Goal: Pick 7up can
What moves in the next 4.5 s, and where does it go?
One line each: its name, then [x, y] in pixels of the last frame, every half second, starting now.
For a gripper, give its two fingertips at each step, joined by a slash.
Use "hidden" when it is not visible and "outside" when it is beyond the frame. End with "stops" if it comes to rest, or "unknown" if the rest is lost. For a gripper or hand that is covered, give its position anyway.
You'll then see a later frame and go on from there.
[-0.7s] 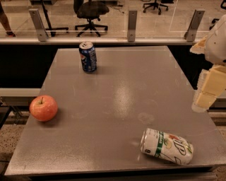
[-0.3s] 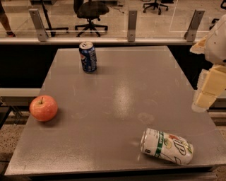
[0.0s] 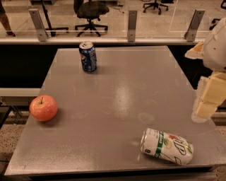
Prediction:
white 7up can: [167, 147] [167, 147] [167, 147] [167, 147] [167, 147] [167, 146] [165, 143] [166, 135] [169, 120] [171, 109]
robot gripper: [186, 55]/[198, 120] [173, 70]/[191, 141] [163, 86]/[184, 159] [157, 99]/[179, 174] [158, 109]/[179, 180] [162, 115]/[179, 176] [165, 129]/[175, 161] [166, 121]/[176, 153] [169, 106]/[179, 137] [173, 95]/[183, 127]

